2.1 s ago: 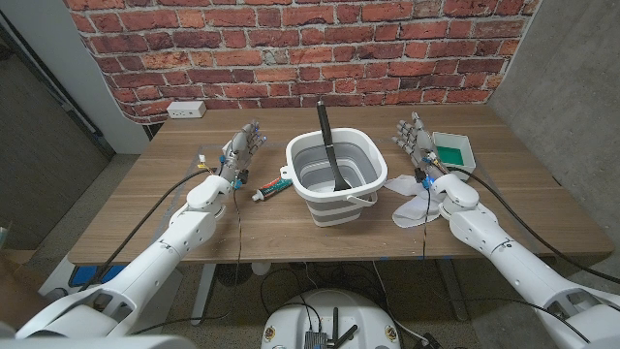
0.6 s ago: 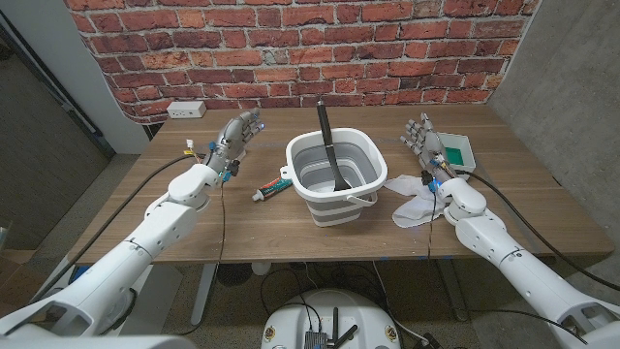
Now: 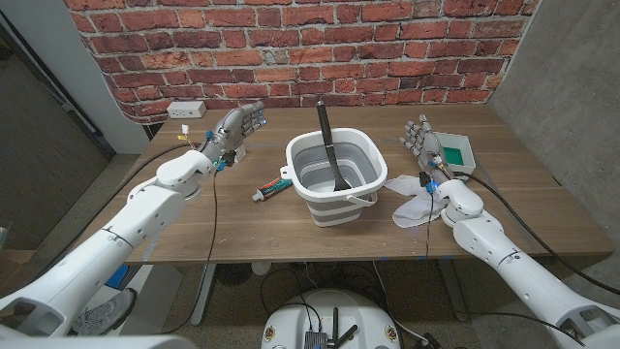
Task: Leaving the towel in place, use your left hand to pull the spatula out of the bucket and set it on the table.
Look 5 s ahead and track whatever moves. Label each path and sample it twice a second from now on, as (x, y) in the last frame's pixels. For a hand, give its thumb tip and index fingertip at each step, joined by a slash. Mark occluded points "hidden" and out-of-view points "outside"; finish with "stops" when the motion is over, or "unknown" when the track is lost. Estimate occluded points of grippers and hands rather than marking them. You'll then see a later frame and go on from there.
left robot hand: (260, 103)/(264, 108) (268, 98)/(272, 102) (281, 97)/(285, 101) (294, 99)/(297, 103) (306, 100)/(309, 103) (315, 100)/(315, 104) (319, 102)/(317, 104) (321, 105)/(318, 104) (324, 108)/(320, 105) stops

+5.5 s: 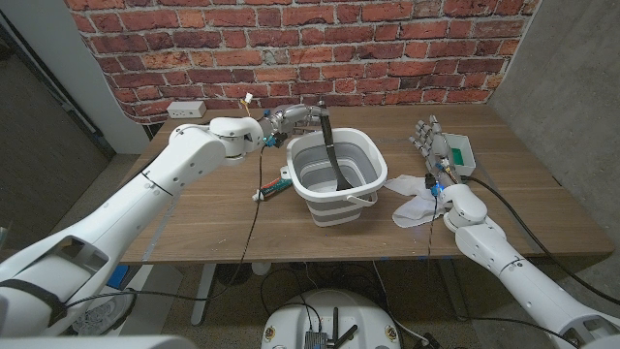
black slotted spatula: (334, 160) (334, 160) (333, 160) (333, 158) (333, 155) (333, 151) (333, 147) (332, 143) (328, 138) (323, 132) (317, 121)
left robot hand: (326, 111)/(322, 106) (327, 112)/(322, 106) (325, 112)/(320, 105) (325, 110)/(320, 102) (325, 105)/(320, 97) (325, 99)/(319, 91) (325, 92)/(318, 85) (323, 86)/(317, 79) (317, 78)/(310, 70) (307, 67)/(301, 59) (294, 54)/(286, 46)

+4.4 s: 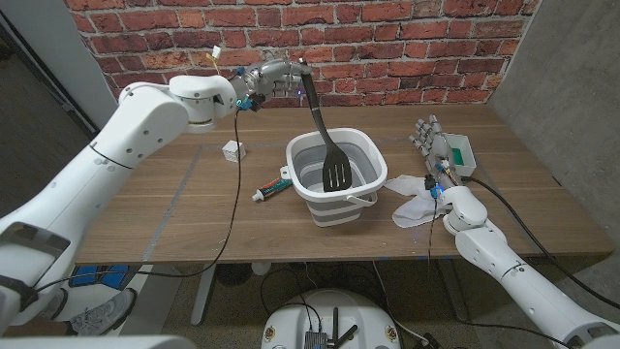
black slotted spatula: (324, 134) (319, 123) (309, 112) (300, 100) (291, 88) (281, 78) (269, 74) (253, 77) (244, 83) (243, 90) (242, 98)
left robot hand: (310, 70)/(303, 62) (297, 56)/(290, 48) (282, 45)/(272, 38) (268, 35)/(258, 28) (252, 24)/(242, 17) (238, 13)/(227, 6) (224, 6)/(214, 1) (215, 8)/(205, 2) (217, 16)/(207, 6) (225, 24)/(216, 13) (235, 35)/(228, 25)

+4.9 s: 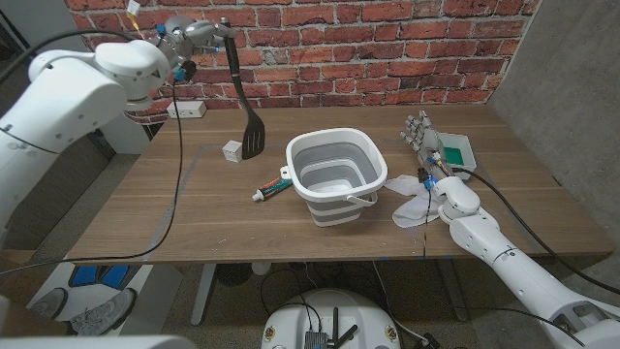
black slotted spatula: (242, 96) (240, 105) (234, 112) (232, 124) (234, 142) (232, 154) (232, 164) (230, 171) stops
left robot hand: (233, 33)/(226, 23) (241, 43)/(235, 34) (247, 56)/(243, 47) (252, 72)/(250, 62) (255, 93)/(256, 84) (259, 108)/(260, 99) (261, 117)/(262, 110) (262, 128)/(264, 120) (265, 135)/(267, 127) (268, 140)/(271, 133) (272, 143)/(275, 136)

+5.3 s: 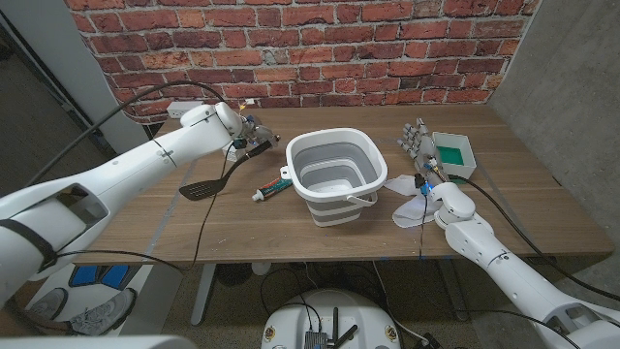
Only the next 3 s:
left robot hand: (274, 144)/(278, 138) (278, 145)/(279, 139) (286, 143)/(281, 134) (292, 138)/(282, 129) (294, 131)/(280, 123) (288, 121)/(274, 114) (281, 114)/(271, 107)

